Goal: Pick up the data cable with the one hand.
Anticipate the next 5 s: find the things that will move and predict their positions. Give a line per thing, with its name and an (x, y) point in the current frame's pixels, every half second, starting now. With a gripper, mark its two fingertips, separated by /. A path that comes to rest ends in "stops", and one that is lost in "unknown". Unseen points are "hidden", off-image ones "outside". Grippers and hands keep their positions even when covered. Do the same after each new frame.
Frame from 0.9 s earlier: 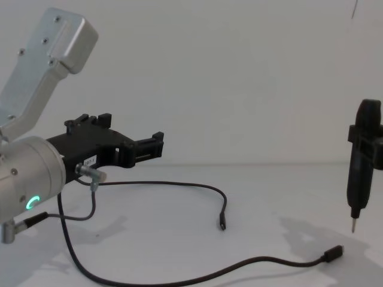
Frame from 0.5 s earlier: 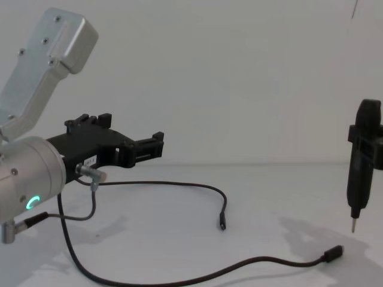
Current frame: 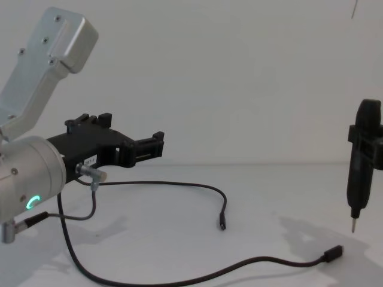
left gripper: (160, 142)/(107, 121) (168, 145)/(117, 122) (178, 150)/(130, 126) (197, 174)/(156, 147) (223, 210)/(187, 181) (253, 248)/(219, 218) (276, 268)/(239, 238) (285, 279)/(247, 248) (286, 281)/(253, 254) (278, 275)/(262, 261) (269, 269)/(265, 265)

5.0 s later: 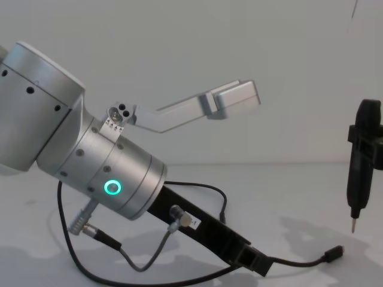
black data cable: (180, 242) (178, 236) (172, 221) (170, 215) stops
black voltage tester pen: (362, 161) (365, 135) (369, 96) (363, 85) (354, 96) (347, 103) (345, 104) (344, 106) (342, 110) (340, 111) (339, 112)
left gripper: (269, 269)/(265, 265) (266, 257)/(263, 253) (259, 222)/(256, 218) (257, 210)/(254, 206) (256, 207)/(254, 204) stops
right gripper: (352, 134)/(365, 132) (355, 108)/(368, 106) (360, 70)/(373, 69) (356, 59)/(369, 59) (346, 70)/(359, 69) (339, 77)/(352, 76) (337, 78)/(350, 77) (337, 80)/(349, 79) (335, 83)/(347, 83) (333, 85)/(346, 85) (332, 86)/(345, 85)

